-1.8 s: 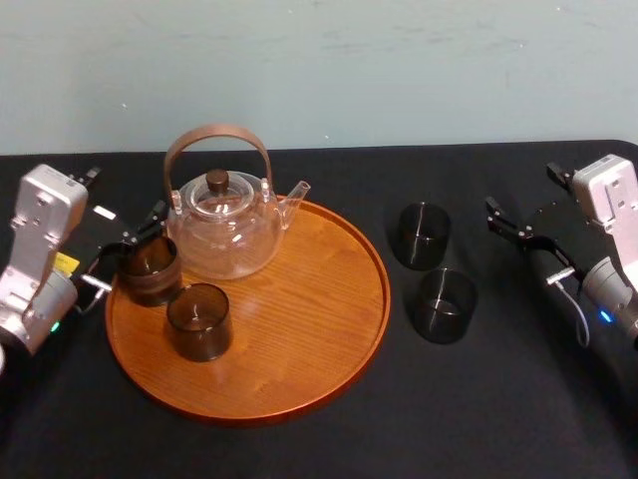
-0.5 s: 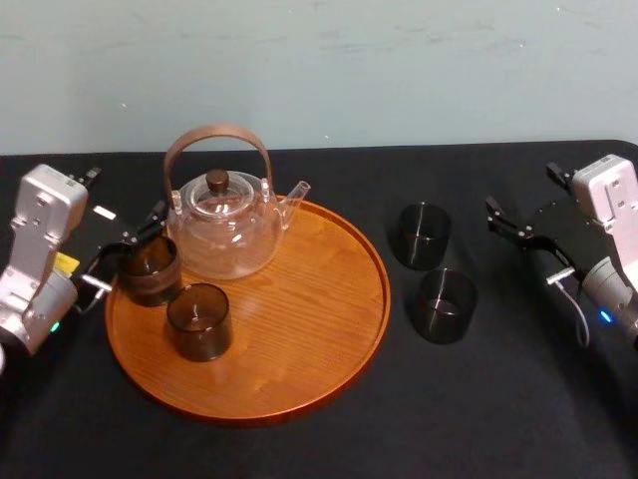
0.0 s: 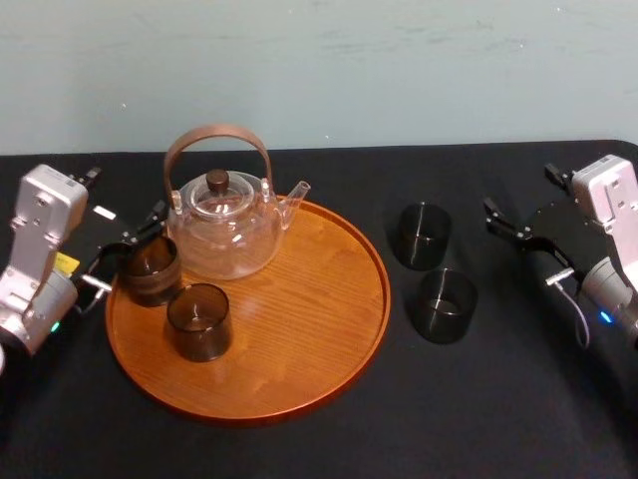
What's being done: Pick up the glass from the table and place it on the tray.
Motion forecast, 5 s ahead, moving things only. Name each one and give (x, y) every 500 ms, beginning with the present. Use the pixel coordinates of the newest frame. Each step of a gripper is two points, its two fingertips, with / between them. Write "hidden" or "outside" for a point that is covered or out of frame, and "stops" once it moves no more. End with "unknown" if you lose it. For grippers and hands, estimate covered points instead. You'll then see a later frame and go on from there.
smoky glass cup: (445, 305) (445, 305) (445, 305) (445, 305) (445, 305) (445, 305) (445, 305) (444, 305) (444, 304) (431, 301) (401, 297)
robot's right gripper: (489, 195)/(546, 165) (480, 223)/(535, 189) (466, 275)/(518, 235) (452, 300)/(502, 259) (447, 314)/(495, 274) (443, 322)/(489, 283) (431, 323)/(476, 287) (423, 317)/(466, 282) (414, 311)/(457, 277) (416, 309)/(455, 278) (391, 306)/(429, 268)

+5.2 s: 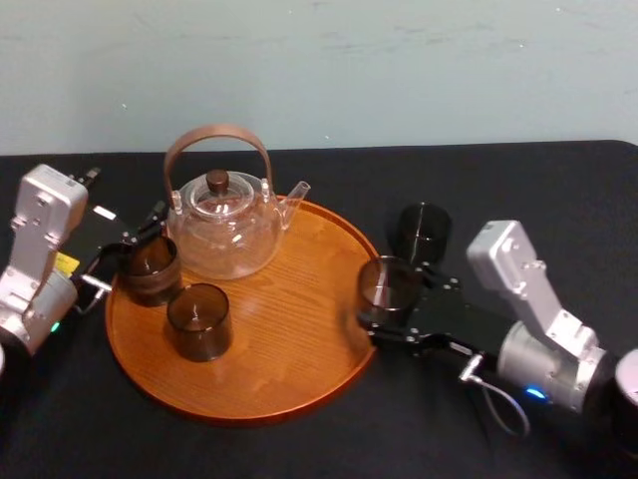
smoky glass cup: (387, 294) (326, 294) (307, 310) (302, 324) (303, 328) (304, 327) stops
robot's right gripper: (361, 307)/(397, 266) (296, 310)/(330, 264) (278, 324)/(311, 279) (276, 341)/(308, 295) (275, 343)/(310, 293) (277, 330)/(313, 280) (301, 278)/(342, 227) (349, 263)/(393, 216) (426, 260)/(473, 226) (444, 261)/(492, 233) (435, 247)/(481, 219)

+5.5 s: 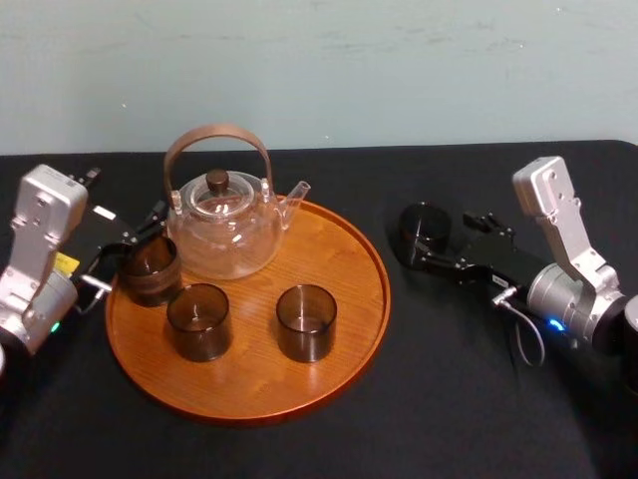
smoky glass cup: (423, 237) (423, 237) (423, 237) (423, 237) (423, 237) (423, 237) (421, 238) (419, 239) (417, 238) (417, 235) (413, 227)
robot's right gripper: (419, 240)/(464, 213) (410, 230)/(454, 203) (399, 226)/(442, 199) (397, 226)/(440, 199) (397, 226)/(441, 199) (399, 228)/(442, 201) (396, 236)/(438, 210) (393, 240)/(435, 215) (394, 240)/(435, 215) (396, 239)/(434, 215) (397, 227)/(436, 204)

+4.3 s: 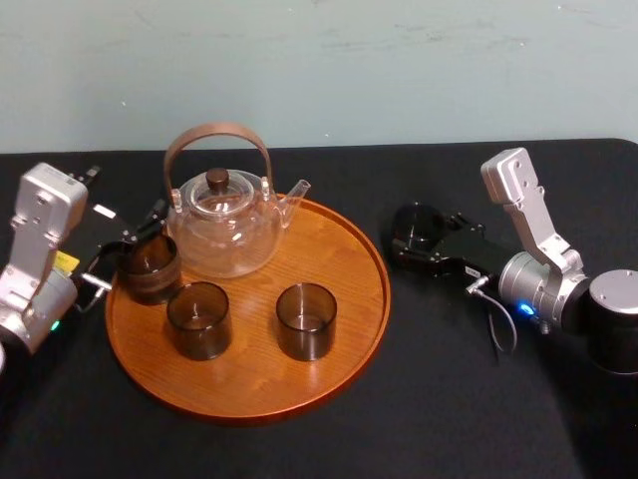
smoky glass cup: (417, 237) (418, 234) (406, 218) (366, 226) (332, 235) (325, 245) (326, 248) stops
robot's right gripper: (396, 239)/(434, 215) (396, 236)/(434, 213) (387, 222)/(425, 196) (340, 231)/(377, 201) (308, 241)/(343, 209) (304, 252)/(338, 220) (304, 255)/(341, 221) (306, 250)/(345, 214) (330, 218)/(371, 183) (407, 202)/(452, 175) (435, 204)/(481, 180)

